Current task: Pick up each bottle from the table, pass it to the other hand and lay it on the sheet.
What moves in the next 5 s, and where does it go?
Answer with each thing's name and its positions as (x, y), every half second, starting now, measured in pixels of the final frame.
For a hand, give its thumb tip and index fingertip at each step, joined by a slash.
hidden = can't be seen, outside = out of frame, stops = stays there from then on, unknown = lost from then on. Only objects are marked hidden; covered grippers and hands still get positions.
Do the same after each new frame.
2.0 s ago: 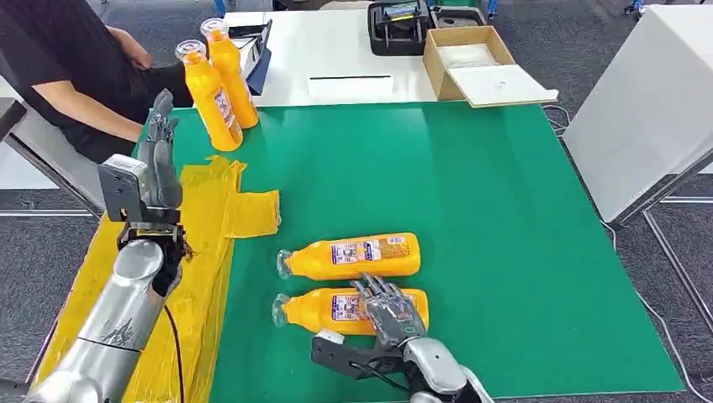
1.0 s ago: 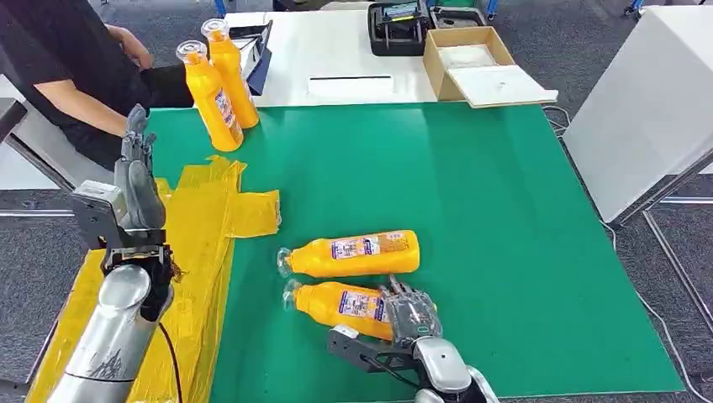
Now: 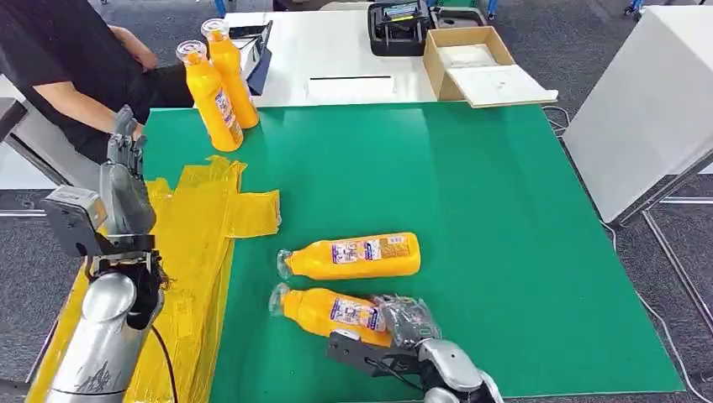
orange juice bottle: (351, 316) (373, 197) (414, 130) (392, 95) (313, 102) (246, 132) (237, 137) (239, 146) (242, 154) (242, 161) (236, 163)
left robot hand: (123, 169)/(126, 107) (182, 158)/(186, 102) (231, 177)/(218, 114) (266, 179)/(244, 105) (274, 150)/(244, 76) (264, 138)/(226, 71) (264, 143)/(228, 80) (266, 149)/(236, 91) (268, 155)/(244, 102) (268, 160)/(245, 107) (264, 162)/(239, 106)
right robot hand: (365, 344)/(372, 297) (401, 252)/(409, 180) (433, 191)/(451, 124) (407, 160)/(432, 97) (339, 169)/(360, 108) (274, 197)/(286, 136) (269, 206)/(281, 143) (270, 216)/(282, 151) (271, 226)/(284, 159) (273, 236)/(285, 164) (297, 236)/(310, 165)

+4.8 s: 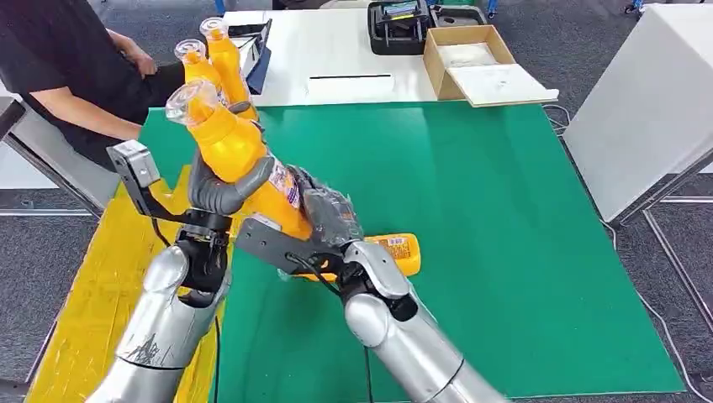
orange juice bottle: (245, 165) (223, 161) (215, 184) (207, 207) (201, 226) (203, 233) (205, 239) (207, 240) (195, 227) (125, 135) (167, 87)
left robot hand: (271, 160)/(246, 105) (253, 165)/(228, 107) (244, 191)/(232, 137) (235, 216)/(236, 168) (229, 237)/(237, 193) (229, 235)/(229, 192) (230, 233)/(221, 192) (219, 199)/(208, 153) (205, 161)/(194, 109) (192, 138)/(180, 87) (185, 136)/(172, 86)
right robot hand: (278, 245)/(289, 167) (324, 223)/(342, 163) (342, 219)/(357, 163) (359, 215)/(372, 163) (371, 213)/(381, 164) (359, 217)/(363, 170) (347, 221)/(346, 176) (353, 247)/(357, 200) (364, 272)/(372, 225) (374, 274)/(373, 228) (373, 275)/(371, 228)
person's right hand: (145, 127)/(146, 141) (145, 127)/(146, 141) (148, 122)/(148, 136) (150, 117)/(151, 131) (153, 120)/(150, 136) (152, 156)/(139, 184) (152, 192)/(128, 232) (155, 208)/(133, 243) (149, 203)/(135, 234) (119, 133)/(134, 163) (165, 106)/(186, 128)

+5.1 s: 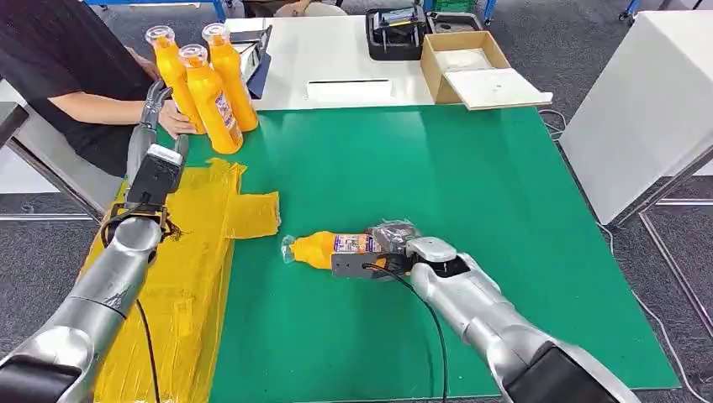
orange juice bottle: (352, 250) (350, 214) (335, 180) (321, 147) (302, 128) (278, 131) (255, 135) (241, 141) (244, 144) (247, 146) (245, 154)
left robot hand: (184, 136)/(170, 86) (192, 161)/(200, 129) (212, 167)/(205, 125) (232, 173)/(210, 121) (248, 170)/(216, 114) (258, 154)/(225, 103) (266, 142)/(233, 95) (263, 147)/(238, 97) (268, 145)/(250, 100) (273, 144)/(262, 102) (267, 151)/(254, 115)
right robot hand: (372, 275)/(371, 228) (374, 246)/(379, 199) (361, 222)/(368, 171) (349, 198)/(356, 142) (329, 187)/(340, 128) (301, 196)/(317, 135) (275, 204)/(295, 141) (265, 208)/(278, 146) (266, 211)/(281, 149) (267, 214)/(283, 153) (265, 219)/(281, 158)
person's right hand: (174, 105)/(195, 126) (147, 110)/(158, 101) (147, 119)/(154, 119) (146, 128)/(150, 136) (146, 133)/(147, 147) stops

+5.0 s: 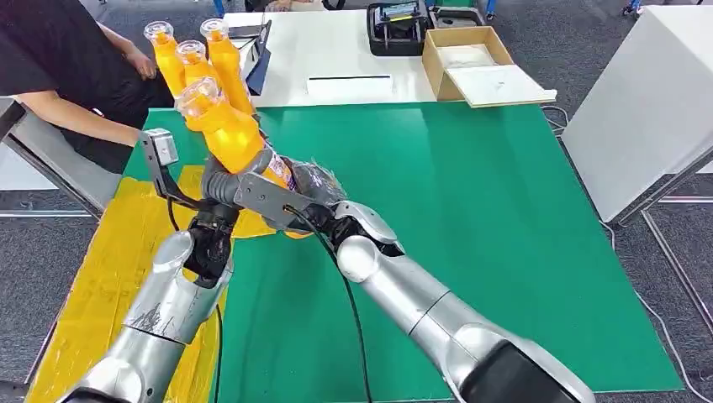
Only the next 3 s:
orange juice bottle: (245, 154) (244, 155) (203, 165) (162, 180) (183, 221) (193, 254) (200, 254)
left robot hand: (267, 151)/(254, 115) (269, 155)/(254, 118) (232, 160)/(205, 120) (192, 200)/(180, 143) (206, 237)/(208, 190) (220, 275)/(225, 215) (225, 277)/(234, 226)
right robot hand: (265, 219)/(281, 158) (260, 224)/(276, 155) (359, 184)/(371, 145) (462, 206)/(470, 174) (463, 185)/(466, 154) (449, 178)/(450, 148) (432, 172)/(434, 143)

